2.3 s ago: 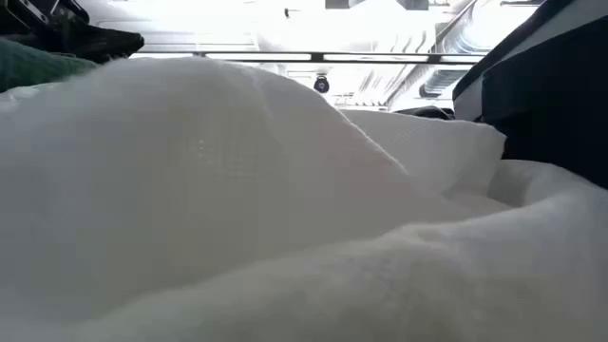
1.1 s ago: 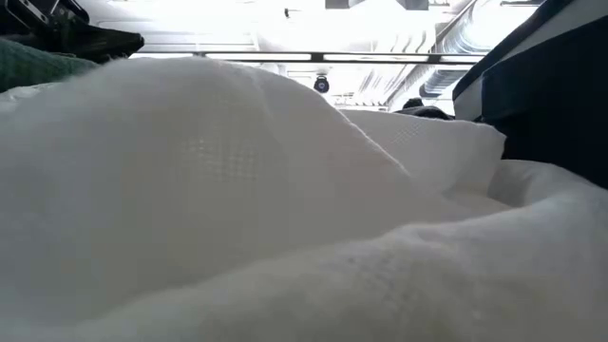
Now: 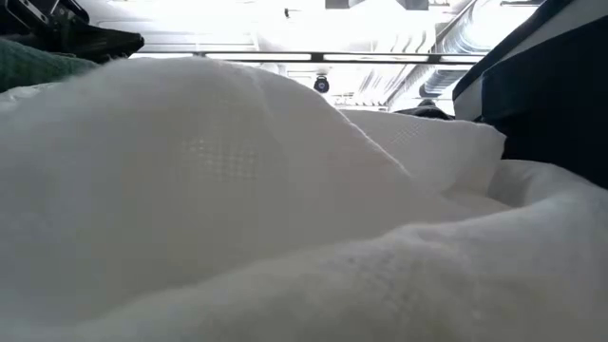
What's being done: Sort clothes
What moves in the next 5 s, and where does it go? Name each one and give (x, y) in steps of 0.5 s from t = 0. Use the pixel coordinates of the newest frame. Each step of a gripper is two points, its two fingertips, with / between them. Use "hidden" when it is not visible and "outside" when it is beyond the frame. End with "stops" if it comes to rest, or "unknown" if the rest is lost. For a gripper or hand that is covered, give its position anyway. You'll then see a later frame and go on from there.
blue plaid garment: (423, 118) (423, 118) (423, 118) (423, 118) (423, 118) (420, 118) (398, 96) (389, 71) (402, 57) (431, 55) (427, 55)
right gripper: outside outside outside outside (403, 116)/(412, 118) (389, 132)/(399, 133) (369, 92)/(378, 92) outside outside outside outside

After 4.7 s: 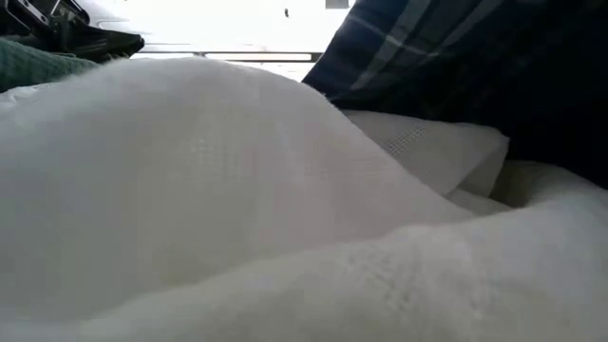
right gripper: outside outside outside outside (380, 119)/(399, 119) outside outside outside outside outside (413, 109)/(423, 109)

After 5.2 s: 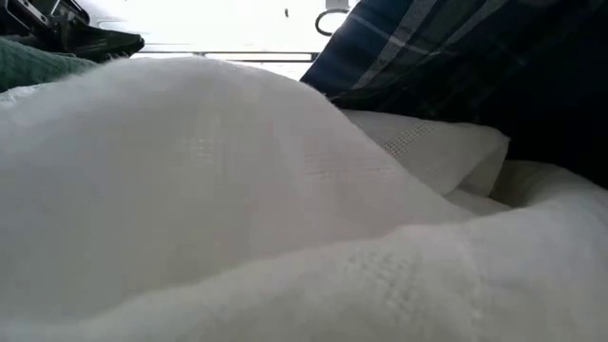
blue plaid garment: (427, 55) (408, 55) (423, 57) (441, 61) (441, 61) (440, 60) (439, 59) (439, 59) (439, 59) (428, 56) (411, 36)
right gripper: (413, 109)/(423, 109) outside outside outside outside outside outside (344, 112)/(399, 100) (361, 125)/(407, 119) (371, 73)/(397, 70) outside

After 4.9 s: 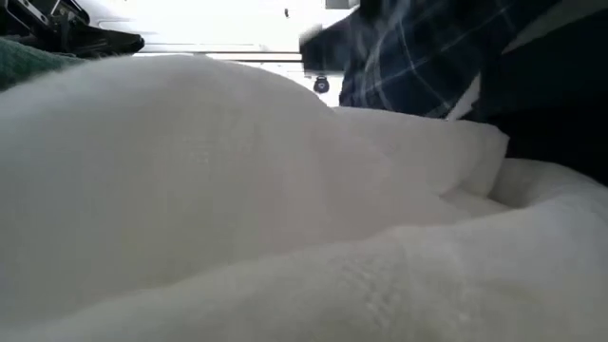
blue plaid garment: (418, 52) (444, 28) (465, 25) (456, 26) (448, 38) (447, 40) (447, 40) (447, 40) (458, 34) (489, 6) hidden
right gripper: (376, 17)/(386, 17) outside outside outside outside outside (442, 52)/(461, 43) (442, 52)/(461, 43) (461, 48)/(470, 43) outside outside

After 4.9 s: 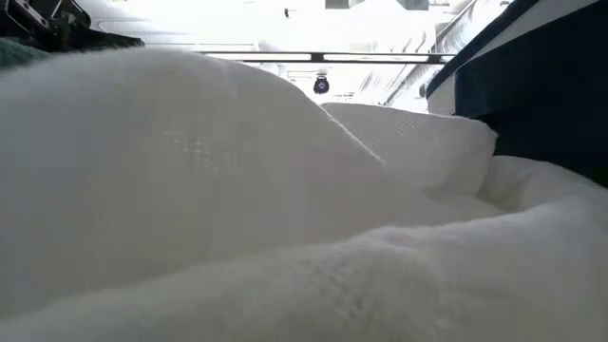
dark grey garment: hidden hidden hidden hidden hidden hidden hidden (405, 106) (372, 56) (418, 31) (483, 13)
right gripper: outside outside outside outside (412, 68)/(454, 62) (412, 88)/(442, 84) (412, 109)/(430, 107) (410, 85)/(420, 87) outside outside outside

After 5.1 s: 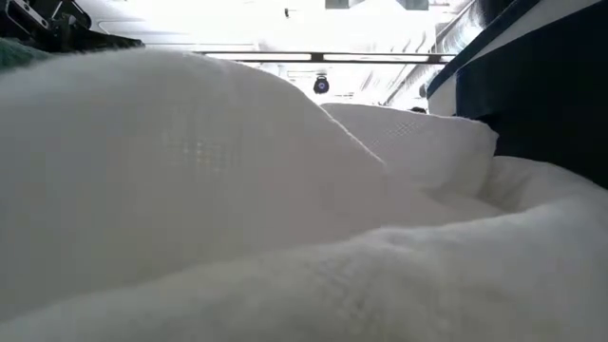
dark grey garment: (496, 10) (451, 11) (486, 11) (489, 17) (498, 6) (475, 27) (470, 28) (467, 30) (463, 32) (455, 32) (440, 27)

